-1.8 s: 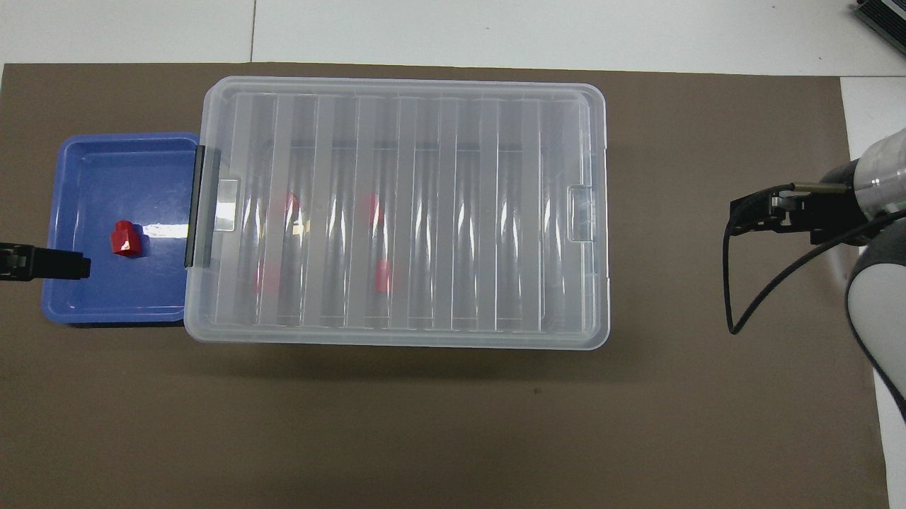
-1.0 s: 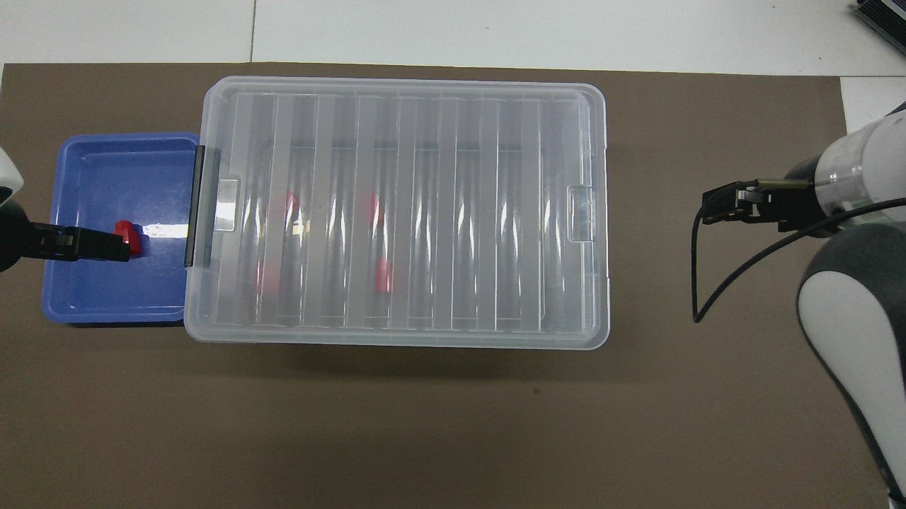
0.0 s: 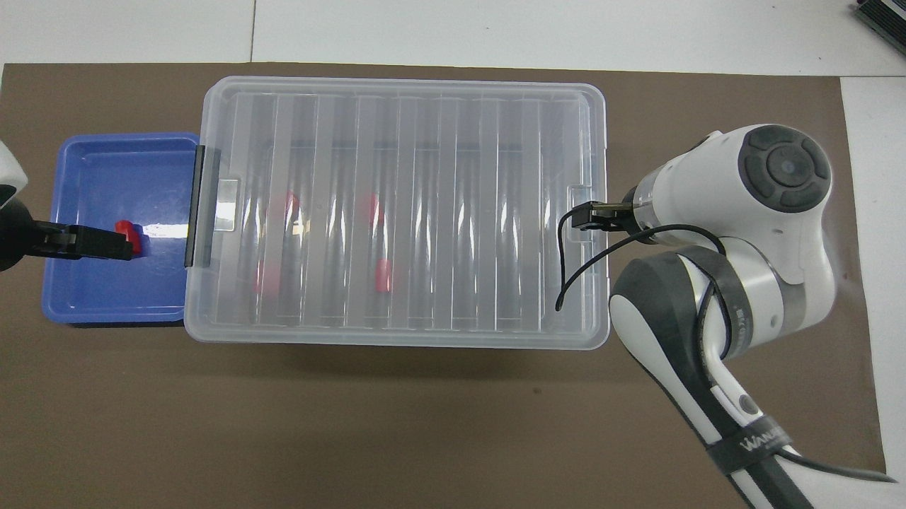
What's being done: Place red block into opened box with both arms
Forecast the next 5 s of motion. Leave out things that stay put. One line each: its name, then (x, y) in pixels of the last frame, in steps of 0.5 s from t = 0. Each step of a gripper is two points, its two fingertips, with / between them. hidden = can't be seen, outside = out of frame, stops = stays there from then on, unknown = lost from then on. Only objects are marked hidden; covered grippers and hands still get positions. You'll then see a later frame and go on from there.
clear ribbed plastic lid: (401, 212) (401, 212) (439, 212) (489, 214) (527, 215) (546, 216) (557, 217) stops
small red block: (126, 239) (126, 239) (126, 239) (126, 239) (126, 239) (126, 239) (126, 239) (120, 238) (66, 213) (184, 216) (297, 231)
robot's left gripper: (123, 249)/(51, 246) (123, 249)/(51, 245) (123, 248)/(51, 245) (111, 247)/(38, 245) (70, 239)/(1, 240) (131, 246)/(77, 249) (151, 250)/(107, 255) (132, 256)/(114, 258) (74, 222)/(50, 230) (248, 197)/(229, 211) (309, 246)/(291, 255)
robot's right gripper: (644, 225)/(586, 221) (648, 237)/(591, 233) (684, 230)/(627, 230) (728, 229)/(670, 232) (770, 227)/(713, 236) (796, 229)/(741, 241) (796, 228)/(740, 239) (789, 232)/(723, 230) (786, 216)/(713, 208) (815, 233)/(737, 224) (817, 236)/(739, 227)

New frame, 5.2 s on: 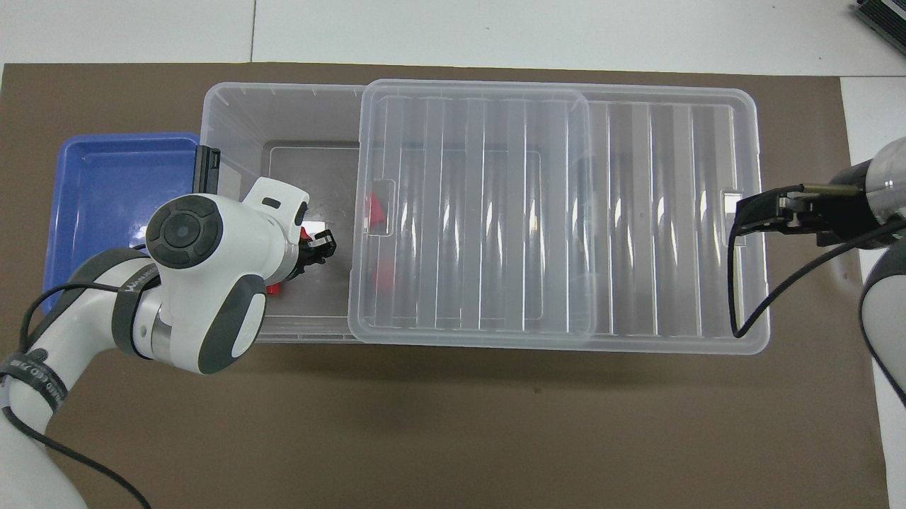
robot's left gripper: (318, 255)/(301, 264) (324, 257)/(307, 265) (325, 256)/(308, 263) (332, 256)/(315, 263) (332, 256)/(316, 263) (343, 252)/(303, 267) (306, 236)/(249, 250) (176, 230)/(95, 241) (135, 242)/(50, 257) (125, 238)/(48, 260) (126, 237)/(50, 259)

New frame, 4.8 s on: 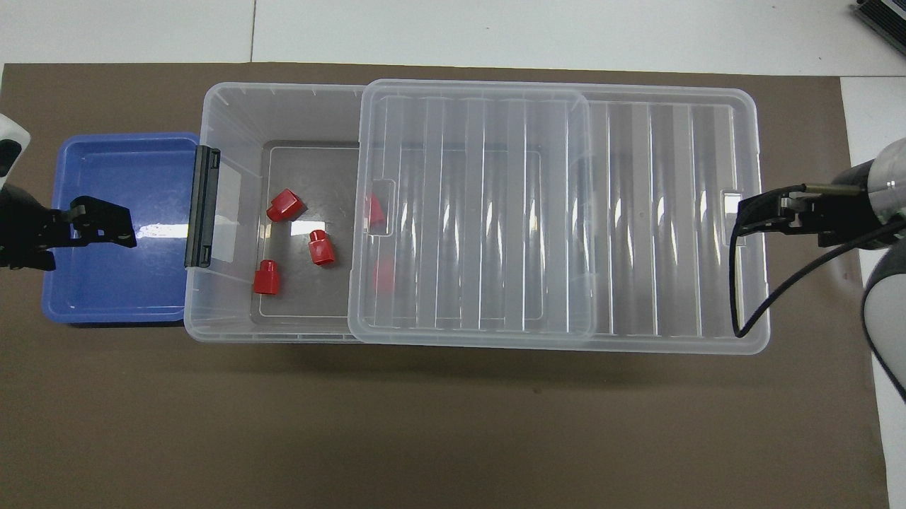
clear ribbed plastic lid: (559, 216) (559, 216) (559, 216) (559, 216) (557, 216) (527, 215) (494, 214) (460, 213) (446, 213) (421, 213) (404, 212)
robot's left gripper: (126, 237)/(50, 260) (116, 236)/(40, 260) (115, 236)/(39, 260) stops
robot's right gripper: (818, 237)/(741, 227) (819, 231)/(767, 222) (811, 209)/(810, 208) (814, 208)/(814, 208) (795, 213)/(794, 212) (749, 209)/(749, 209) (698, 210)/(698, 210) (665, 214)/(665, 214) (655, 216)/(654, 216) (631, 221)/(630, 221) (612, 227)/(612, 227)

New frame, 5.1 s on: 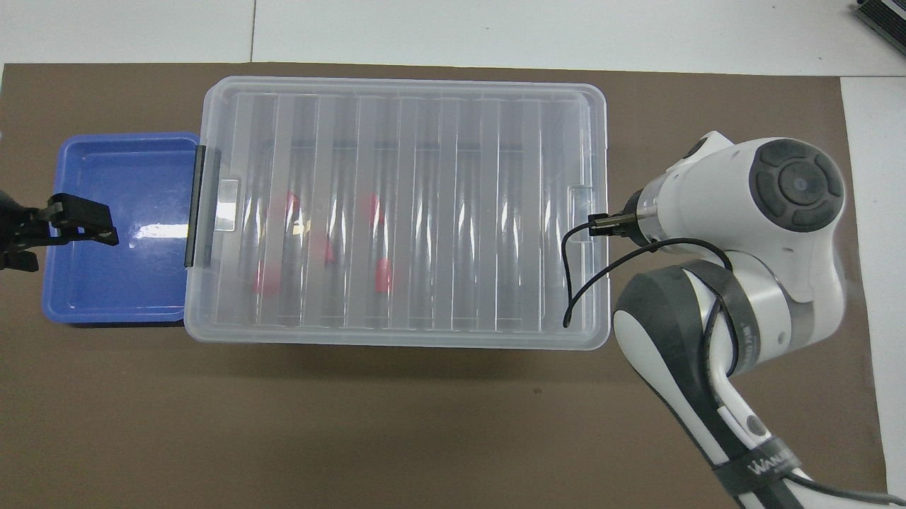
robot's right gripper: (611, 227)/(610, 227) (611, 227)/(610, 227) (654, 222)/(637, 222) (783, 226)/(715, 217) (790, 227)/(714, 216) (786, 225)/(709, 214) (799, 234)/(720, 222) (818, 243)/(738, 231) (826, 250)/(746, 237) (835, 253)/(757, 241) (834, 253)/(756, 242)

